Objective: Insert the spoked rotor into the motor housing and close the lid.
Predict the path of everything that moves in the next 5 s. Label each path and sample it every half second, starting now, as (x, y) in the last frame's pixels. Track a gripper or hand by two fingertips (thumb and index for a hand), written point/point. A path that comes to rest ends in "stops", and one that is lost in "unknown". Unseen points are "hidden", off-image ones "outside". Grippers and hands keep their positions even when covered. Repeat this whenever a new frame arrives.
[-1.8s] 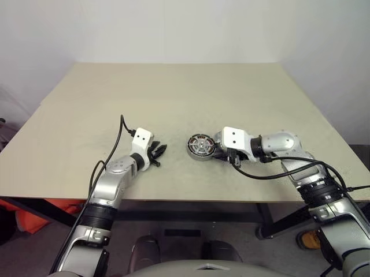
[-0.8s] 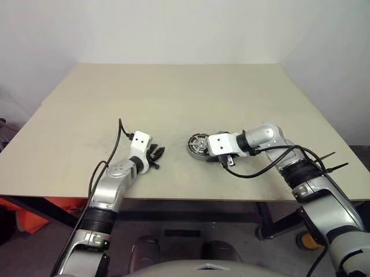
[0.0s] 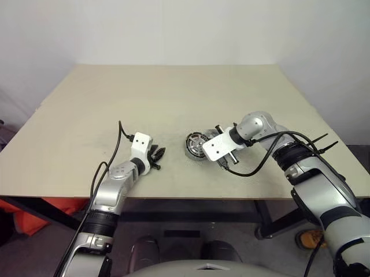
round grey motor housing: (198, 147) (196, 139) (195, 133) (187, 134) (175, 140) stops
spoked metal rotor: (198, 144) (197, 136) (197, 130) (189, 131) (176, 137) stops
round grey housing lid: (219, 138) (215, 131) (216, 127) (211, 130) (200, 136) (199, 136) (200, 136) (201, 136) (200, 136) (199, 135) (198, 131)
left gripper: (158, 145)/(166, 147) (159, 144)/(166, 147) (161, 144)/(168, 146) (159, 144)/(166, 146) (152, 145)/(160, 147) (149, 145)/(157, 147) (152, 143)/(160, 146) (156, 143)/(162, 145) (152, 143)/(160, 146) (149, 143)/(157, 147) (148, 143)/(156, 147)
right gripper: (208, 156)/(202, 137) (205, 148)/(201, 129) (199, 142)/(198, 124) (188, 143)/(189, 125) (177, 149)/(179, 130) (179, 145)/(185, 129) (203, 137)/(208, 136) (221, 136)/(225, 145) (209, 134)/(215, 145) (197, 132)/(205, 145) (194, 119)/(200, 134)
human hand: outside outside outside outside outside outside outside outside outside (328, 96)/(321, 99) (332, 80)/(325, 82)

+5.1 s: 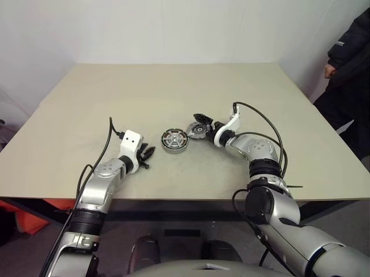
round grey housing lid: (198, 130) (183, 121) (179, 127) (176, 128) (199, 132) (202, 136) (202, 136) (201, 136) (199, 136) (199, 134) (198, 126)
right gripper: (193, 115)/(199, 131) (179, 100)/(184, 113) (174, 104)/(181, 116) (171, 107)/(179, 118) (173, 104)/(181, 115) (179, 117)/(188, 119) (195, 135)/(209, 126) (202, 135)/(212, 139) (204, 133)/(212, 147) (195, 125)/(203, 141) (183, 115)/(190, 128)
human hand: (332, 75)/(326, 78) (275, 78)/(266, 79) (220, 105)/(208, 105) (177, 121)/(165, 121) (208, 126)/(199, 124) (342, 93)/(333, 96) (369, 100)/(367, 102) outside outside outside outside

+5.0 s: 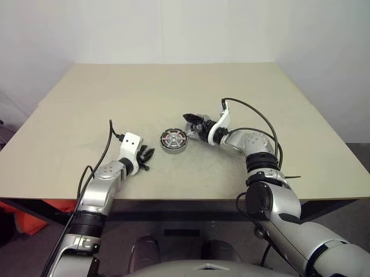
round grey housing lid: (198, 126) (193, 118) (190, 117) (186, 118) (178, 130) (172, 138) (173, 138) stops
left gripper: (147, 145)/(155, 148) (147, 145)/(154, 148) (147, 145)/(154, 148) (147, 145)/(154, 148) (147, 145)/(154, 147) (146, 144)/(153, 148) (141, 144)/(148, 147) (138, 145)/(145, 148) (139, 145)/(146, 148) (138, 146)/(146, 149) (151, 130)/(156, 129)
right gripper: (183, 115)/(190, 128) (173, 118)/(183, 128) (169, 121)/(180, 127) (167, 124)/(179, 125) (166, 125)/(181, 120) (166, 138)/(179, 124) (162, 143)/(176, 129) (164, 140)/(175, 128) stops

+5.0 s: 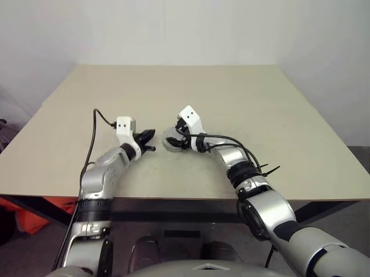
round grey motor housing: (175, 140) (176, 140) (179, 140) (179, 140) (179, 140) (179, 140) (175, 139) (170, 137) (171, 136) (173, 132) (168, 117)
round grey housing lid: (175, 137) (176, 137) (179, 137) (179, 136) (179, 136) (179, 136) (175, 136) (170, 134) (170, 133) (172, 130) (167, 114)
left gripper: (151, 130)/(156, 129) (159, 130)/(162, 131) (167, 131)/(170, 133) (167, 132)/(170, 134) (168, 132)/(171, 133) (168, 132)/(171, 133) (163, 132)/(166, 134) (159, 131)/(162, 133) (159, 130)/(162, 132) (159, 128)/(162, 130) (148, 121)/(148, 123)
right gripper: (165, 138)/(176, 128) (165, 138)/(176, 128) (167, 138)/(177, 127) (171, 133)/(183, 123) (189, 116)/(203, 113) (192, 138)/(202, 149) (174, 132)/(184, 144) (170, 129)/(180, 142) (160, 134)/(172, 144) (162, 130)/(172, 142) (158, 115)/(171, 131)

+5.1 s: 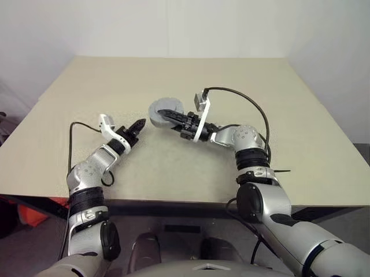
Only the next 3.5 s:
round grey motor housing: (166, 114) (166, 117) (165, 117) (167, 117) (166, 123) (160, 123) (122, 134) (108, 139)
round grey housing lid: (166, 111) (166, 114) (165, 114) (167, 114) (166, 120) (159, 121) (122, 132) (107, 136)
left gripper: (146, 119)/(145, 122) (139, 104)/(142, 118) (162, 98)/(161, 115) (166, 102)/(164, 117) (164, 108)/(162, 122) (157, 110)/(156, 123) (117, 123)/(120, 134) (80, 118)/(82, 129)
right gripper: (157, 111)/(171, 128) (158, 116)/(172, 132) (157, 117)/(172, 132) (157, 118)/(173, 132) (160, 117)/(173, 131) stops

